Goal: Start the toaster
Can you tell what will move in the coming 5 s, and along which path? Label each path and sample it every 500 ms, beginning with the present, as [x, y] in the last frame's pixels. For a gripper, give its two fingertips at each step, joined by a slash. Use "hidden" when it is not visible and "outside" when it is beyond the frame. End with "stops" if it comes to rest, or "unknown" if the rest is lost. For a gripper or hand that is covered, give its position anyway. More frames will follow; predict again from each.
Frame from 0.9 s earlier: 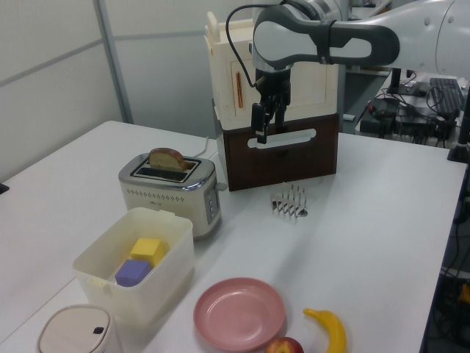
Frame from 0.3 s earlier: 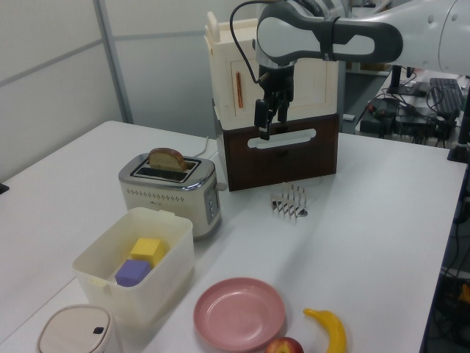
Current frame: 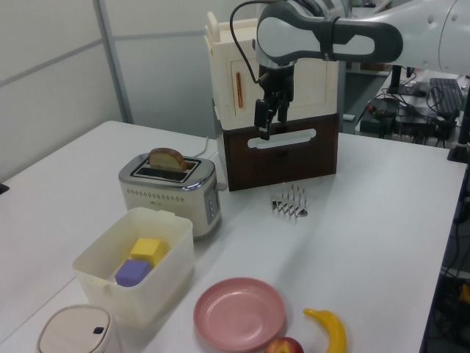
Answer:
gripper: [282, 122]/[265, 138] [282, 122]/[265, 138] [282, 123]/[266, 139] [282, 123]/[266, 139] [281, 123]/[265, 139] [278, 128]/[264, 144] [271, 142]/[270, 142] [259, 142]/[258, 142] [235, 154]/[235, 154] [227, 171]/[227, 171] [218, 182]/[218, 182]

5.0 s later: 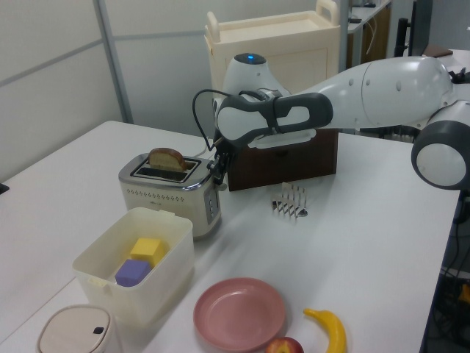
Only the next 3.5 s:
slice of bread: [167, 163] [168, 164] [170, 171] [172, 176] [169, 166] stops
gray toaster lever: [221, 187] [221, 188] [222, 197] [223, 204] [222, 190] [221, 186] stops
gripper: [218, 183]/[218, 183] [218, 187]/[217, 187] [219, 195]/[219, 195] [221, 204]/[221, 204] [221, 188]/[221, 188] [221, 162]/[221, 162] [237, 147]/[236, 147] [259, 141]/[250, 150]

